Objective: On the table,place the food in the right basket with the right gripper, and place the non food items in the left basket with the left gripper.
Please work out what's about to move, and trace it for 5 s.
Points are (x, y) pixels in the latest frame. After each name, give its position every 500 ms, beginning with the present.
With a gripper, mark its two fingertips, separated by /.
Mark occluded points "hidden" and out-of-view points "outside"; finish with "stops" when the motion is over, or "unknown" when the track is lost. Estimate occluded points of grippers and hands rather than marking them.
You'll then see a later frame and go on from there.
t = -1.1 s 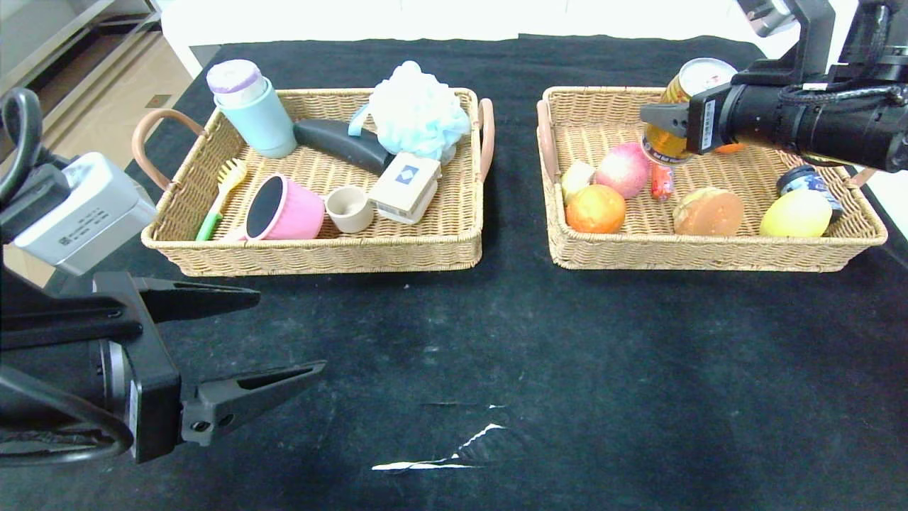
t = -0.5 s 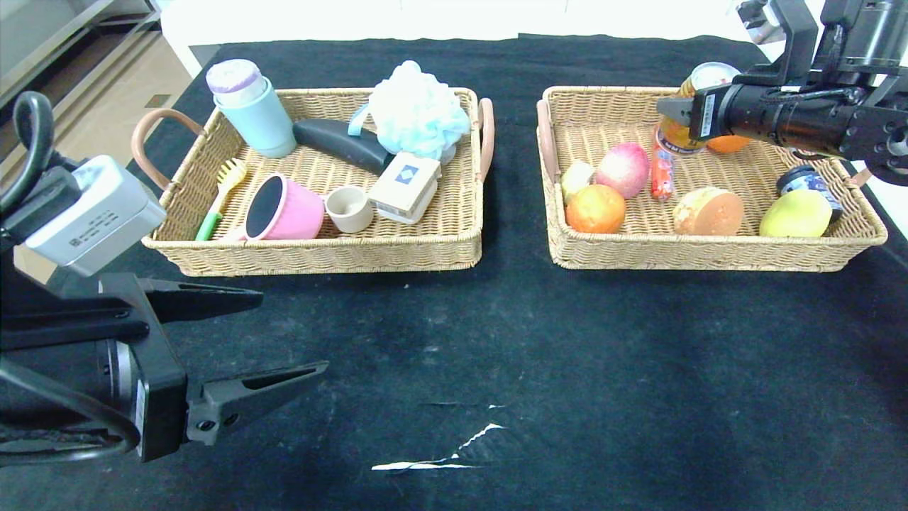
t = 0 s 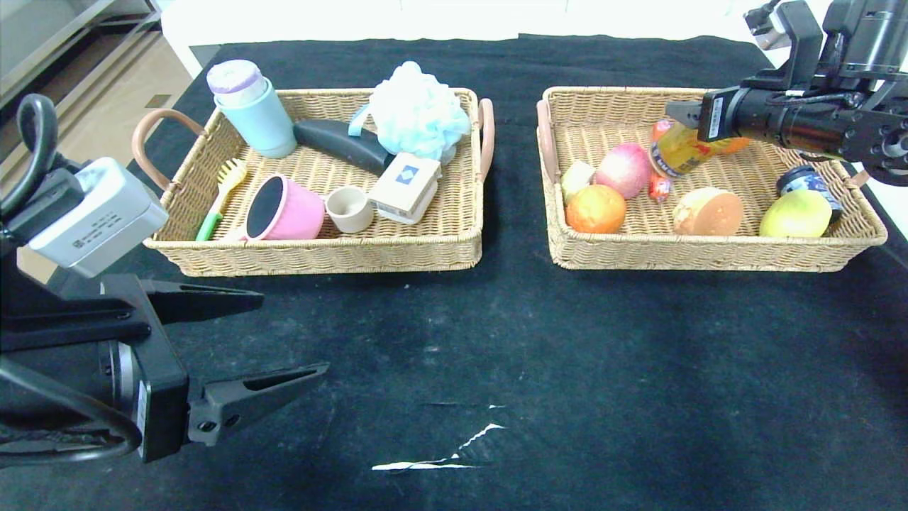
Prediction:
gold drink can: (697, 141) (749, 182) stops
left gripper: (331, 366)/(265, 298) (330, 365)/(264, 297) (328, 363)/(261, 294) (322, 354)/(255, 288) (299, 344)/(228, 282) (255, 335)/(177, 278) outside outside outside outside outside
right gripper: (665, 109)/(714, 92) (660, 112)/(711, 97) (658, 118)/(711, 101) (701, 138)/(754, 126) (764, 196)/(818, 187) (841, 273)/(891, 271) outside outside outside outside outside

